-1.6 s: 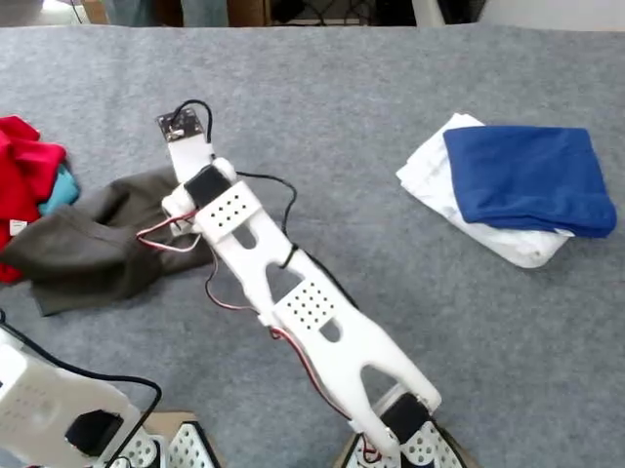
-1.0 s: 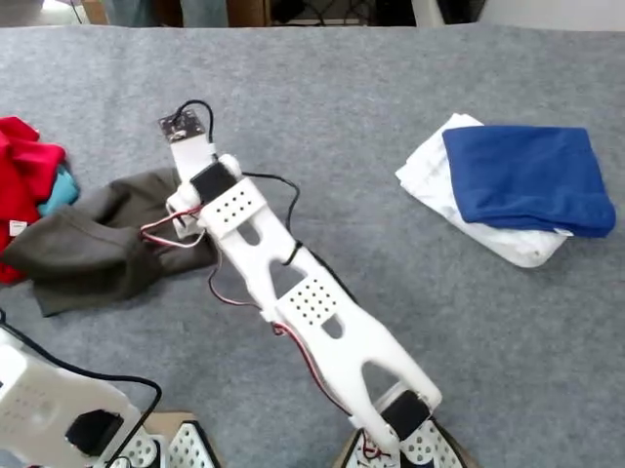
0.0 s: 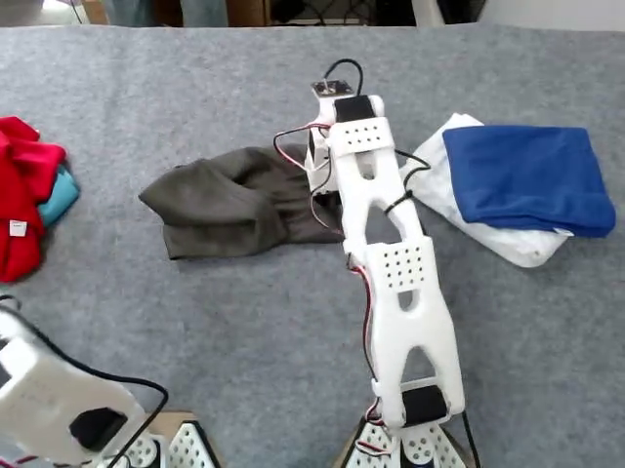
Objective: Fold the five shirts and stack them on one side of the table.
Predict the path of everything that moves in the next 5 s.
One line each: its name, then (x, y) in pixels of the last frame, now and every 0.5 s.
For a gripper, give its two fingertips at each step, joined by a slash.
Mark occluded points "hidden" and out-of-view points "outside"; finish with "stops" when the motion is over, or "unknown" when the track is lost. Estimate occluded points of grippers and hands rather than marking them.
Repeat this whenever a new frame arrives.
dark gray shirt: (248, 200) (248, 200) (248, 200) (247, 200) (239, 198) (205, 201) (189, 210) (182, 217) (181, 218) (179, 218) (212, 214)
left gripper: outside outside outside (259, 210)/(268, 207) (214, 190)/(222, 188) (80, 194)/(87, 191) (28, 212)/(55, 198) (10, 224)/(51, 204) outside outside outside
right gripper: (335, 203)/(326, 205) (378, 179)/(363, 180) (421, 156)/(399, 155) (452, 137)/(426, 135) (439, 137)/(413, 135) (366, 168)/(342, 168) (329, 183)/(307, 185) (310, 190)/(291, 193) (306, 190)/(292, 192) (302, 189)/(293, 191) (346, 190)/(337, 191)

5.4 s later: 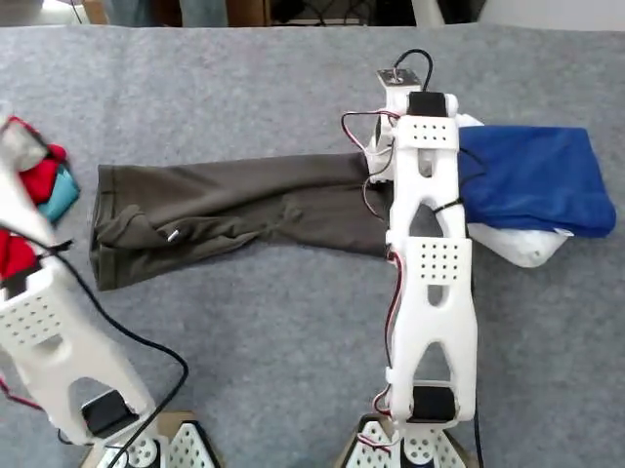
left gripper: (23, 190)/(61, 162) (75, 162)/(108, 144) (101, 176)/(119, 170) (110, 176)/(119, 173) (107, 170)/(116, 167) (126, 176)/(138, 174) (136, 220)/(146, 218) (113, 235)/(123, 232) (109, 283)/(119, 280) (113, 243)/(123, 240) (129, 230)/(138, 228)
right gripper: (391, 190)/(382, 190) (407, 160)/(387, 158) (402, 143)/(375, 138) (388, 144)/(361, 138) (376, 150)/(352, 146) (353, 161)/(333, 162) (347, 171)/(329, 174) (347, 174)/(329, 177) (347, 174)/(329, 177) (347, 175)/(329, 179) (346, 179)/(330, 184)

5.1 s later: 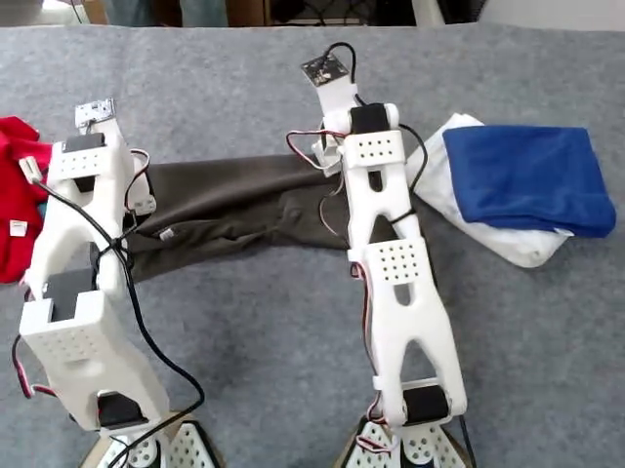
left gripper: (132, 230)/(142, 227) (124, 247)/(134, 244) (114, 241)/(129, 236) (110, 187)/(138, 179) (118, 171)/(139, 165) (109, 159)/(129, 152) (116, 201)/(138, 194) (120, 247)/(141, 241) (104, 263)/(124, 255) (86, 256)/(110, 246) (86, 227)/(116, 213)
right gripper: (346, 180)/(330, 185) (352, 178)/(336, 183) (364, 174)/(348, 178) (384, 171)/(370, 176) (391, 177)/(380, 181) (394, 179)/(385, 183) (394, 178)/(386, 182) (394, 178)/(386, 182) (395, 178)/(386, 182) (398, 175)/(388, 179) (400, 175)/(390, 179)

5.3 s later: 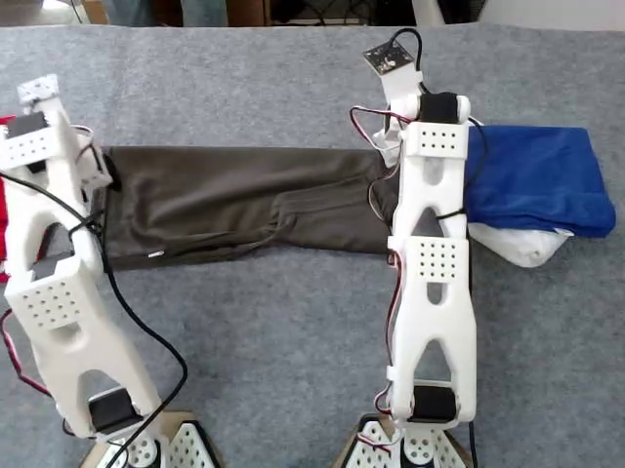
dark gray shirt: (248, 204) (248, 204) (249, 204) (251, 204) (279, 201) (303, 200) (317, 200) (325, 200) stops
left gripper: (86, 209)/(119, 193) (86, 218)/(116, 210) (106, 214)/(115, 211) (110, 214)/(118, 212) (186, 184)/(194, 182) (277, 190)/(286, 190) (356, 206)/(365, 208) (379, 210)/(388, 213) (320, 179)/(335, 180) (237, 155)/(257, 154) (176, 175)/(196, 172)
right gripper: (401, 175)/(391, 178) (401, 175)/(391, 178) (406, 170)/(394, 175) (504, 140)/(490, 141) (606, 163)/(594, 158) (609, 164)/(596, 159) (613, 167)/(601, 162) (613, 167)/(601, 162) (577, 156)/(561, 154) (499, 153)/(480, 155) (365, 180)/(347, 187)

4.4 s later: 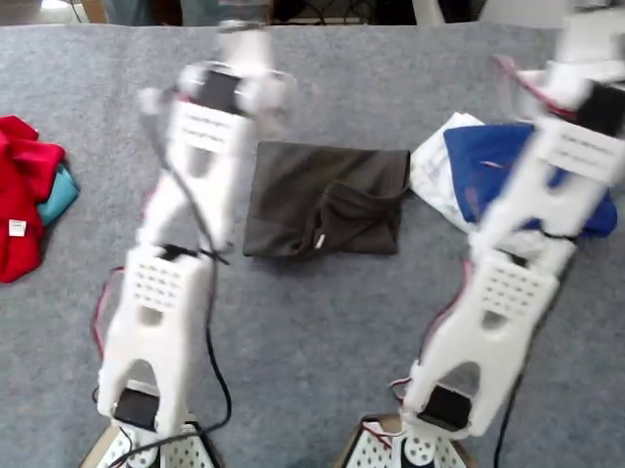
left gripper: (257, 147)/(277, 147) (176, 176)/(197, 173) (174, 171)/(194, 168) (174, 170)/(194, 167) (174, 170)/(194, 167) (174, 170)/(194, 167) (177, 169)/(198, 166) (207, 165)/(227, 162) (268, 166)/(288, 165) (250, 165)/(269, 163) (237, 158)/(256, 156)
right gripper: (541, 146)/(522, 145) (370, 177)/(350, 185) (346, 192)/(336, 197) (386, 216)/(377, 221) (420, 230)/(409, 236) (367, 220)/(351, 228) (381, 246)/(372, 251) (412, 243)/(400, 248) (430, 201)/(418, 205) (429, 189)/(415, 191) (448, 177)/(425, 175)

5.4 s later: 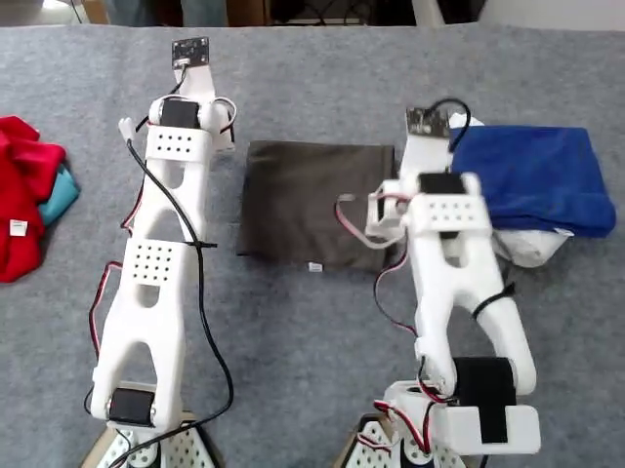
dark gray shirt: (318, 206) (318, 206) (318, 205) (317, 202) (321, 199) (321, 198) (321, 196) (322, 183) (403, 142) (447, 164) (490, 186)
left gripper: (209, 158)/(228, 154) (206, 155)/(227, 151) (206, 155)/(227, 151) (205, 155)/(228, 149) (210, 157)/(242, 146) (245, 166)/(274, 159) (261, 161)/(270, 157) (266, 145)/(274, 141) (334, 122)/(342, 119) (371, 149)/(380, 146) (409, 177)/(417, 173)
right gripper: (396, 252)/(373, 248) (388, 254)/(362, 243) (378, 254)/(354, 244) (375, 244)/(366, 241) (382, 240)/(373, 237) (382, 244)/(373, 241) (382, 244)/(373, 241) (384, 228)/(375, 225) (465, 206)/(456, 202) (505, 220)/(496, 215) (545, 233)/(537, 228)

